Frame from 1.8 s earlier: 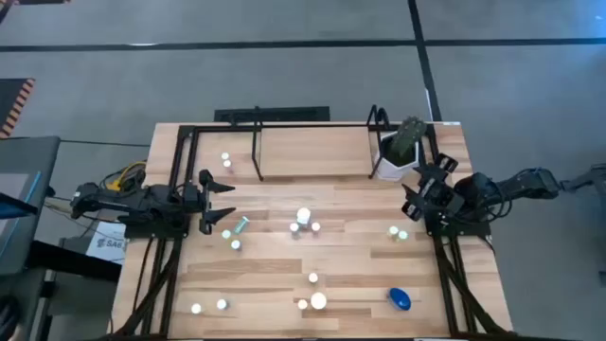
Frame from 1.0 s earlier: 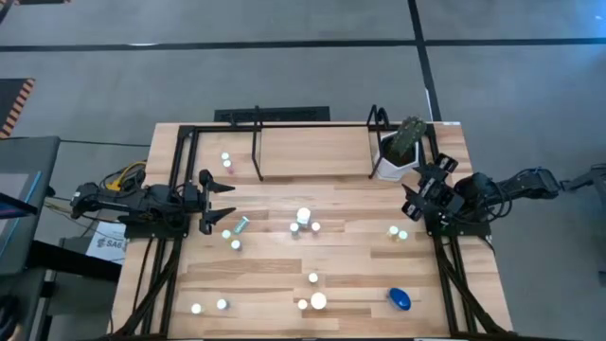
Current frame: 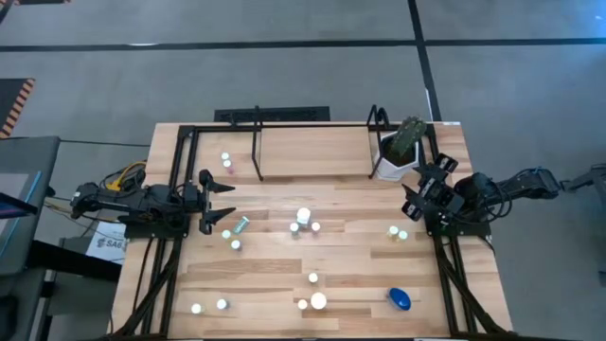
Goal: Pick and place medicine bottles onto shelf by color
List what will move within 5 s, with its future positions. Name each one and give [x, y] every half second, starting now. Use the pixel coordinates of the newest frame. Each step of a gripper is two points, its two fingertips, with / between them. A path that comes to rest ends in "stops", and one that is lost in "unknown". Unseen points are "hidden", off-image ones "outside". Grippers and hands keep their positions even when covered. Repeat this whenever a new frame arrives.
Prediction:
robot's right gripper: [401, 184]/[413, 167] [401, 184]/[413, 167] [401, 184]/[413, 167] [401, 184]/[413, 167] [401, 184]/[413, 167] [401, 184]/[413, 167] [395, 193]/[395, 175] [389, 197]/[387, 181] [380, 204]/[378, 188] [379, 197]/[377, 183] [374, 185]/[377, 171]

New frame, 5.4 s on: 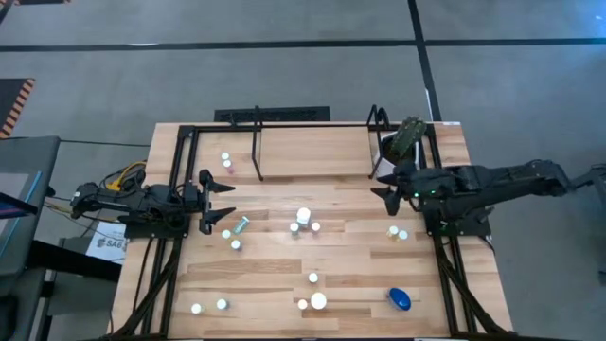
robot's right gripper: [371, 190]/[378, 179] [394, 217]/[405, 210] [402, 228]/[414, 220] [401, 237]/[412, 227] [401, 237]/[411, 226] [402, 236]/[412, 226] [404, 235]/[410, 228] [404, 241]/[410, 235] [386, 241]/[392, 234] [375, 221]/[380, 214] [358, 215]/[360, 207]

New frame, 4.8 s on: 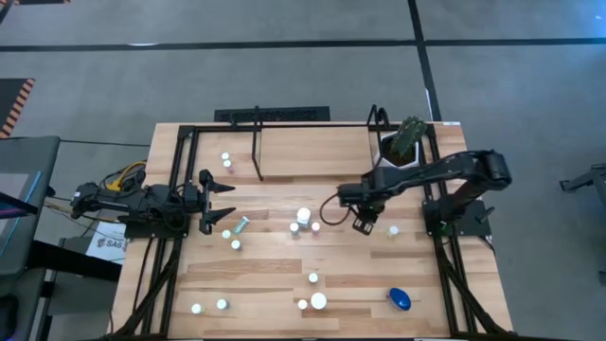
robot's right gripper: [368, 217]/[371, 209] [349, 205]/[350, 197] [353, 179]/[355, 172] [351, 163]/[353, 156] [353, 152]/[353, 144] [353, 141]/[353, 133] [359, 140]/[357, 131] [357, 143]/[355, 135] stops

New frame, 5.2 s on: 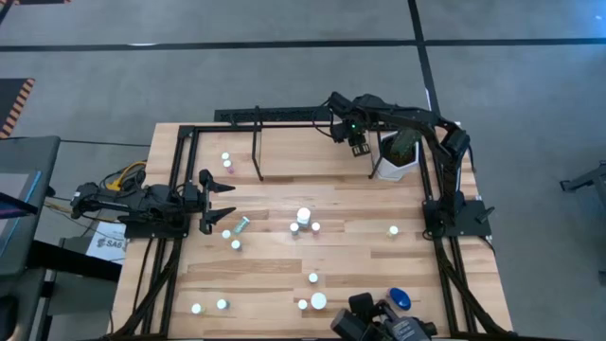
robot's right gripper: [354, 142]/[351, 133] [352, 141]/[349, 128] [354, 144]/[352, 131] [354, 151]/[356, 136] [366, 199]/[374, 186] [381, 228]/[395, 220] [387, 231]/[401, 223] [386, 233]/[398, 225] [386, 234]/[392, 229] [369, 215]/[375, 210] [354, 190]/[357, 182]

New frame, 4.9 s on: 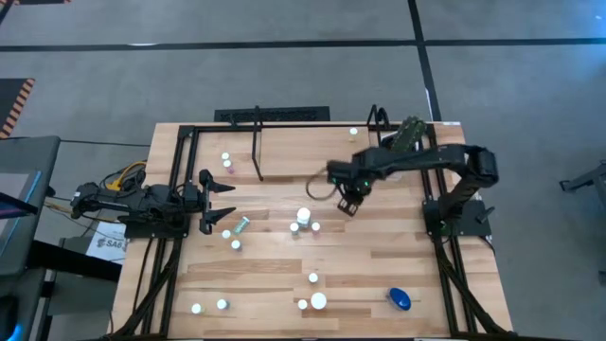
robot's left gripper: [236, 190]/[236, 208] [236, 190]/[236, 208] [236, 190]/[236, 208] [236, 190]/[236, 208] [236, 190]/[236, 208] [236, 190]/[236, 208] [236, 190]/[236, 208] [236, 190]/[236, 208] [227, 179]/[229, 199] [211, 159]/[216, 176] [223, 166]/[225, 185]
robot's right gripper: [355, 196]/[359, 189] [359, 170]/[361, 163] [357, 160]/[358, 152] [358, 156]/[358, 148] [356, 155]/[357, 144] [356, 153]/[357, 139] [357, 155]/[361, 138] [359, 171]/[362, 153] [359, 190]/[363, 171] [358, 190]/[361, 171] [358, 182]/[362, 164]

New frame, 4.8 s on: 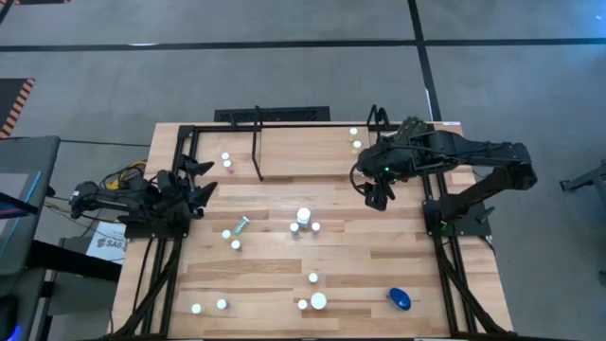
robot's left gripper: [215, 164]/[218, 182] [238, 169]/[242, 184] [228, 215]/[238, 219] [216, 227]/[231, 232] [217, 228]/[231, 234] [222, 232]/[228, 234] [233, 217]/[237, 220] [261, 182]/[264, 187] [279, 167]/[280, 173] [277, 151]/[277, 156] [275, 141]/[275, 146]
robot's right gripper: [358, 187]/[362, 169] [358, 174]/[364, 157] [356, 172]/[361, 155] [358, 177]/[363, 160] [359, 172]/[365, 155] [360, 171]/[366, 155] [360, 171]/[366, 155] [360, 171]/[366, 155] [362, 172]/[368, 155] [363, 168]/[369, 152] [366, 159]/[373, 143]

